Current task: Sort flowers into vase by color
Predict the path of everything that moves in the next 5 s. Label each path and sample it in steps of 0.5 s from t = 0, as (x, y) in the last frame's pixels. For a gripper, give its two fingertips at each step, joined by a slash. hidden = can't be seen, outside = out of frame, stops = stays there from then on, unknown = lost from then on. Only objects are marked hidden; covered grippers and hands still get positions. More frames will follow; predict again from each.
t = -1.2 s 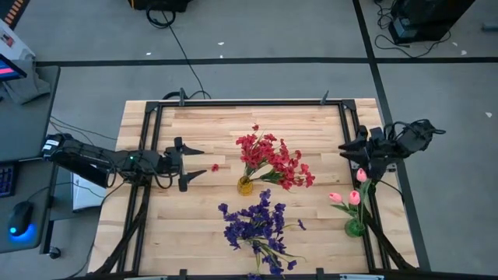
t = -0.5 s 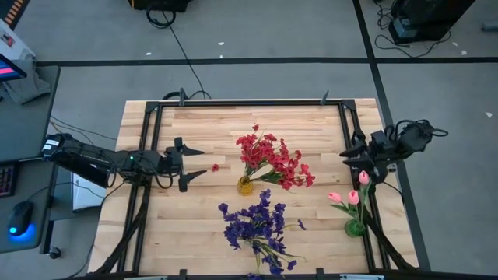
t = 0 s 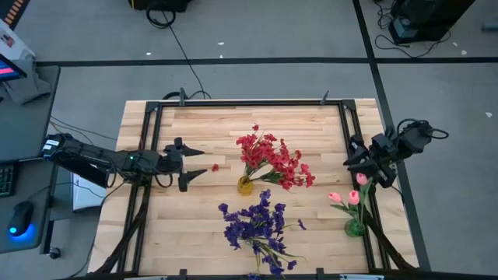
robot's left gripper: (205, 153)/(207, 170) (207, 154)/(210, 171) (212, 159)/(215, 175) (215, 162)/(217, 178) (218, 172)/(216, 190) (212, 176)/(209, 193) (204, 173)/(201, 190) (197, 172)/(192, 190) stops
robot's right gripper: (349, 169)/(344, 164) (336, 153)/(334, 148) (322, 141)/(322, 138) (313, 158)/(313, 155) (311, 152)/(311, 149) (311, 150)/(312, 148) (312, 147)/(312, 145) (312, 148)/(312, 146) (312, 166)/(311, 163) stops

